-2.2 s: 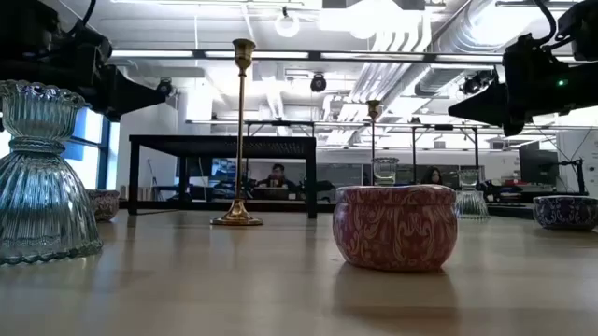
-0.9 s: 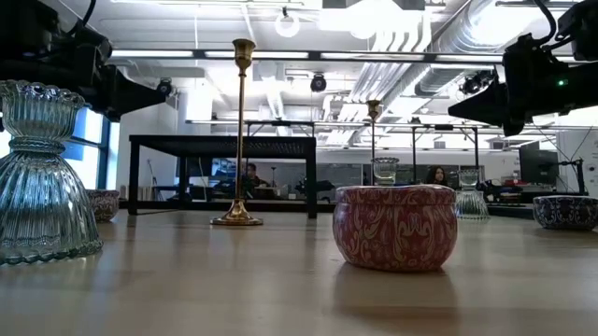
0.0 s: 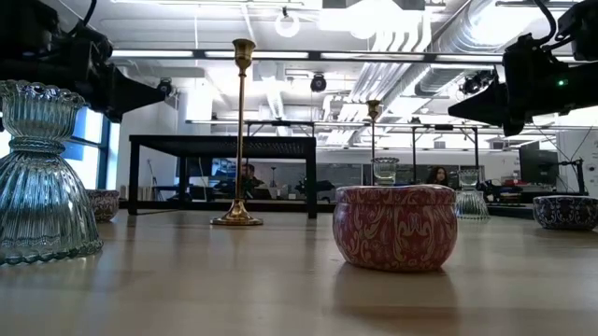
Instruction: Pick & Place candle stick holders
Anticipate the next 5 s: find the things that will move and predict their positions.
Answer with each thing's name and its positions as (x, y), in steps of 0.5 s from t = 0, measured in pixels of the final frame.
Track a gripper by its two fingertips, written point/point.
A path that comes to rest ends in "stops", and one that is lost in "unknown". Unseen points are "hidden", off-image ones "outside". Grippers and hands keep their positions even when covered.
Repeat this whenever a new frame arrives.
small pink patterned tin: (97, 205) (97, 205) (97, 205) (97, 205) (97, 205) (97, 205) (97, 205) (96, 205) (95, 205) (93, 204) (95, 179)
robot's left gripper: (164, 101)/(164, 101) (163, 89)/(163, 89) (176, 105)/(176, 105) (135, 138)/(135, 138) (107, 166)/(112, 160) (95, 178)/(105, 170) (101, 183)/(110, 178) (83, 197)/(90, 193) (89, 196)/(95, 195) (85, 213)/(88, 215) (87, 193)/(88, 191)

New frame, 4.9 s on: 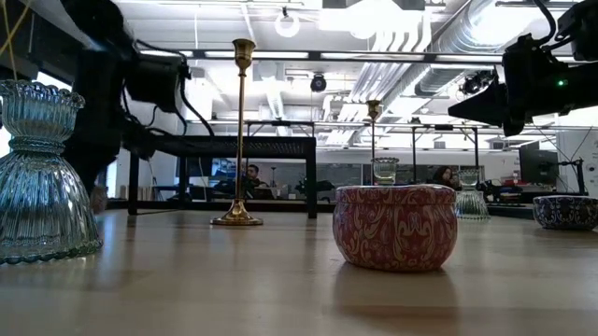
small pink patterned tin: (86, 199) (131, 101) (181, 63) (200, 103) (196, 125) (196, 133) (195, 136) stops
robot's left gripper: (76, 206)/(77, 206) (132, 115)/(134, 105) (179, 74)/(192, 68) (189, 119)/(203, 117) (189, 132)/(203, 131) (186, 144)/(201, 142) (187, 146)/(204, 144) (181, 145)/(197, 145) (181, 133)/(195, 132) (189, 76)/(195, 63) (174, 56)/(174, 55)

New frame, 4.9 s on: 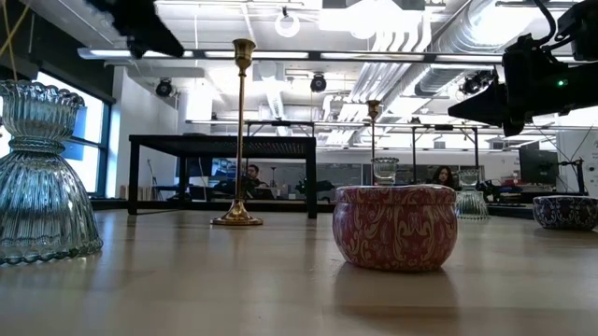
brass candlestick: (373, 160) (373, 160) (373, 160) (373, 160) (373, 160) (373, 160) (370, 151) (364, 74) (292, 78) (260, 95) (253, 100)
robot's left gripper: (182, 56)/(182, 54) (183, 68)/(183, 67) (181, 70)/(181, 70) (183, 68)/(182, 67) (182, 69)/(181, 68) (182, 69)/(181, 69) (182, 70)/(182, 69) (187, 75)/(186, 74) (187, 92)/(187, 92) stops
robot's right gripper: (449, 112)/(449, 112) (449, 112)/(449, 112) (449, 109)/(449, 109) (427, 99)/(427, 99) (376, 128)/(378, 129) (364, 139)/(376, 142) (360, 131)/(360, 132) (365, 50)/(365, 50) (278, 52)/(278, 52) (243, 65)/(243, 65) (245, 74)/(245, 74)

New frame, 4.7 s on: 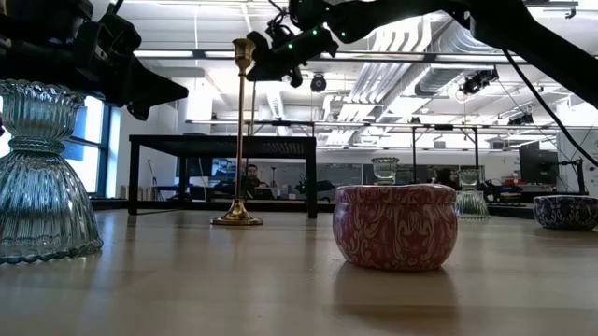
robot's right gripper: (246, 76)/(246, 76) (244, 77)/(244, 77) (243, 74)/(244, 75) (244, 75)/(245, 75) (241, 80)/(242, 80) (239, 77)/(247, 81) (264, 61)/(271, 65) (268, 62)/(269, 62) (292, 67)/(293, 67) (402, 87)/(402, 87) (413, 99)/(416, 106)

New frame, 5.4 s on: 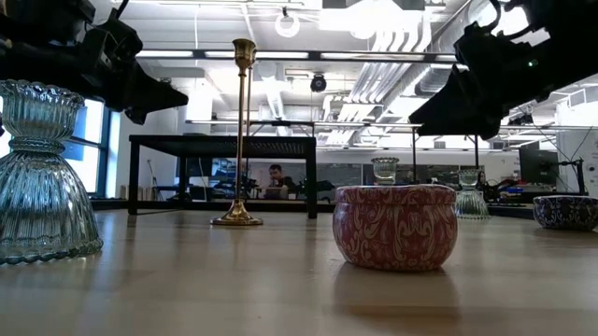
ribbed glass candle holder: (385, 191) (385, 191) (385, 191) (385, 191) (382, 191) (381, 190) (381, 189) (378, 180) (364, 136) (350, 92) (314, 81)
robot's left gripper: (187, 98)/(187, 98) (186, 100)/(186, 99) (184, 109)/(184, 108) (181, 116)/(181, 115) stops
robot's right gripper: (409, 122)/(416, 133) (395, 120)/(407, 137) (369, 160)/(386, 162) (370, 173)/(383, 177) (369, 170)/(375, 173) (370, 172)/(376, 175) (370, 174)/(381, 179) (363, 169)/(375, 174) (358, 176)/(364, 178) (339, 94)/(343, 103) (294, 71)/(301, 76)

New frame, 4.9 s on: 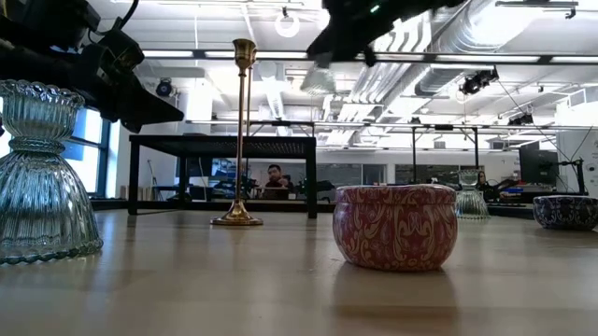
ribbed glass candle holder: (320, 72) (290, 118) (292, 130) stops
robot's left gripper: (182, 114)/(182, 114) (182, 114)/(182, 114) (182, 114)/(182, 114) (182, 114)/(182, 114) (182, 114)/(182, 114) (182, 115)/(182, 114) (181, 116)/(181, 116) (181, 116)/(181, 115) (181, 117)/(181, 116) (175, 122)/(175, 122) (199, 108)/(197, 104)
robot's right gripper: (303, 57)/(311, 63) (275, 104)/(282, 108) (279, 122)/(286, 125) (279, 122)/(287, 125) (280, 125)/(288, 128) (279, 125)/(287, 128) (278, 125)/(290, 129) (281, 87)/(295, 93) (300, 82)/(302, 83) (338, 78)/(338, 78) (344, 75)/(344, 75)

